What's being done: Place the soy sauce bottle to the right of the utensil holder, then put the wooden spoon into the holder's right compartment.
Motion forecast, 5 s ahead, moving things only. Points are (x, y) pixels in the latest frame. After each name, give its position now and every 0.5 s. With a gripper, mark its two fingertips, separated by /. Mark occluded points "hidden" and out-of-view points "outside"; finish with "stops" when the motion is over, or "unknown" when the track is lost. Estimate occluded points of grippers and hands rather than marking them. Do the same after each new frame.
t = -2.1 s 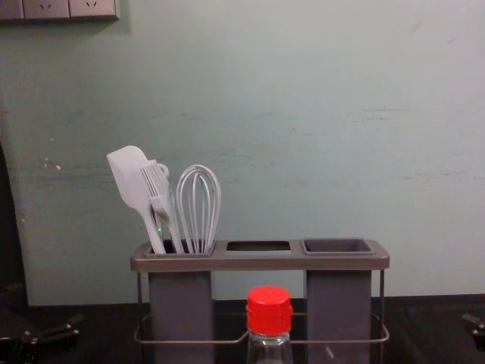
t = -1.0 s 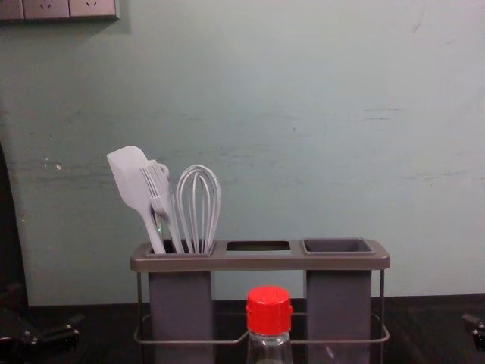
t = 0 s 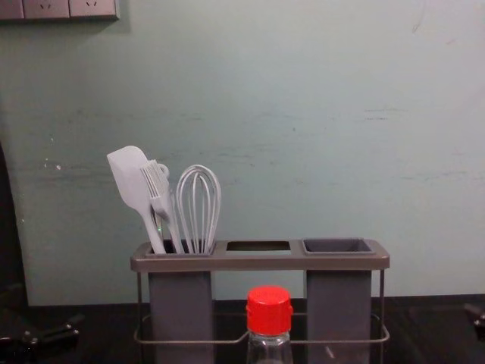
right gripper: (476, 330)/(468, 310) (479, 306)/(474, 281) (483, 282)/(481, 252) (458, 281)/(470, 244) (383, 306)/(421, 263) (305, 341)/(346, 292) (262, 348)/(306, 299) (235, 342)/(280, 295) (216, 333)/(261, 289) (222, 325)/(257, 290) (228, 316)/(253, 291)

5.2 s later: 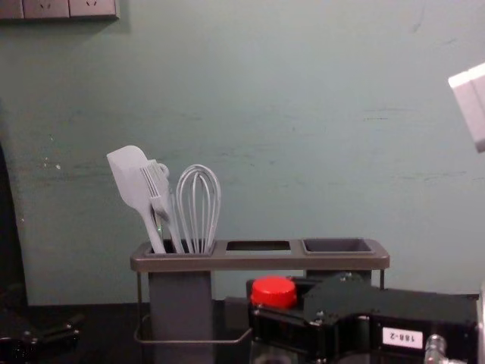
soy sauce bottle with red cap: (274, 328) (325, 303) (465, 299) (455, 297) (446, 295) (433, 298) (426, 300) (422, 302) (418, 304) stops
right gripper: (230, 312)/(252, 292) (281, 248)/(302, 231) (433, 232)/(451, 218) (425, 227)/(445, 216) (418, 222)/(439, 214) (405, 229)/(425, 220) (399, 235)/(421, 224) (396, 240)/(420, 227) (392, 245)/(419, 229) (388, 248)/(424, 228) (390, 236)/(431, 214)

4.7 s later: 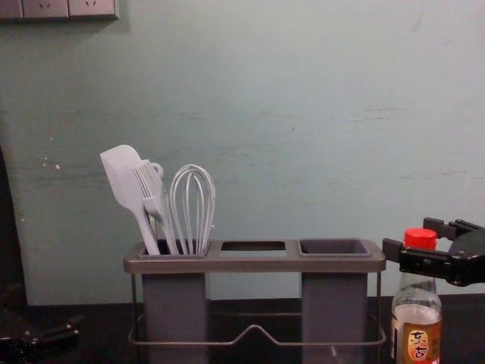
right gripper: (386, 249)/(427, 227) (392, 227)/(433, 205) (395, 191)/(437, 166) (388, 190)/(424, 162) (341, 273)/(382, 237) outside outside outside outside outside outside

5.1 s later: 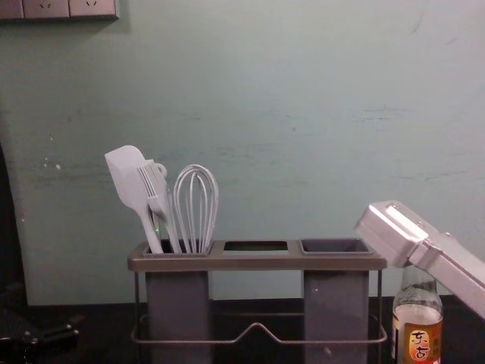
wooden spoon: hidden hidden hidden hidden hidden hidden hidden (374, 157) (343, 155) (311, 153) (295, 158)
right gripper: outside outside outside outside outside outside outside (296, 92)/(350, 82) (271, 100)/(322, 88) (246, 108)/(293, 93) (235, 120)/(279, 103)

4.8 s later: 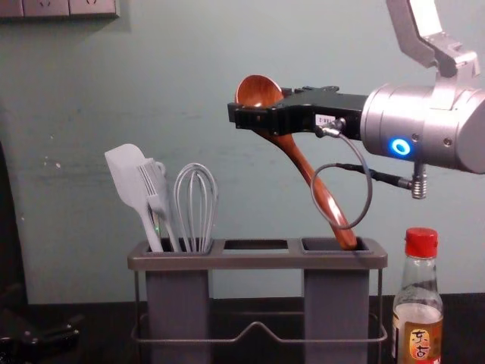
wooden spoon: (293, 152) (299, 168) (311, 167) (322, 176) (329, 194) (335, 213) (340, 231) (311, 244) stops
right gripper: (231, 112)/(276, 96) (240, 131)/(285, 113) (255, 128)/(302, 109) (272, 137)/(322, 117) (283, 155)/(333, 135) (292, 174)/(343, 155) (302, 193)/(352, 175) (300, 193)/(355, 172) (305, 175)/(361, 154) (360, 135)/(431, 114) (450, 150)/(476, 141)

